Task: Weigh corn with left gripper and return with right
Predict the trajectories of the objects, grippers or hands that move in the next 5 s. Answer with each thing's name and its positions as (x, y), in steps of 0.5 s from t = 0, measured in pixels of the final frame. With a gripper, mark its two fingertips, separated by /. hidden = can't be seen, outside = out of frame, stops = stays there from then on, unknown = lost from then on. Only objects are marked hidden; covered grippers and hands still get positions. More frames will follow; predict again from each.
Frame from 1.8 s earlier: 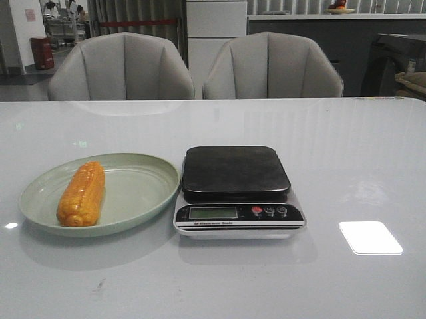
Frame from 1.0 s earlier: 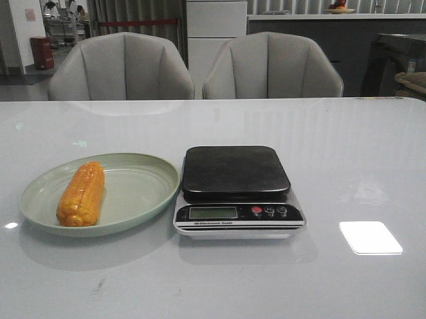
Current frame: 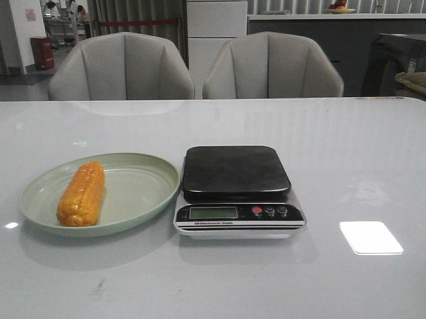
orange corn cob: (82, 195) (82, 195) (82, 195) (82, 195) (82, 195) (79, 197) (142, 175) (208, 151) (231, 155) (234, 159) (234, 159)
robot's left gripper: outside outside outside outside/(8, 88) (51, 156)/(95, 158) (68, 221)/(103, 221) (131, 158)/(153, 152) (218, 152)/(240, 148) (228, 174)/(265, 168) (204, 98)/(244, 91) outside

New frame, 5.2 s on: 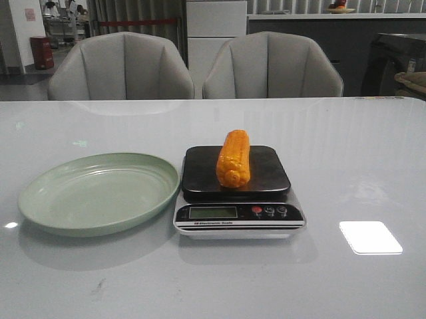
robot's right gripper: outside outside outside outside outside outside outside outside (238, 33)/(292, 36) (215, 122)/(265, 126) (211, 175)/(250, 178)

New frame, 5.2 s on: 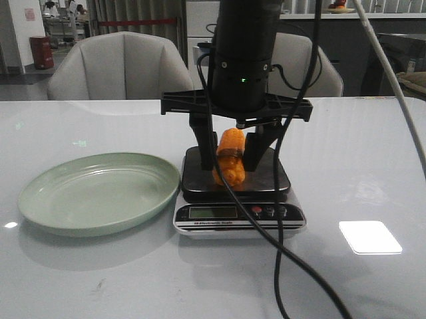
orange corn cob: (230, 158) (165, 176) (100, 193) (99, 194) stops
robot's right gripper: (210, 174)/(245, 176) (99, 157)/(137, 164) (69, 195)/(119, 202) (135, 125)/(182, 132) (274, 59)/(316, 60) (388, 11)/outside outside outside outside stops

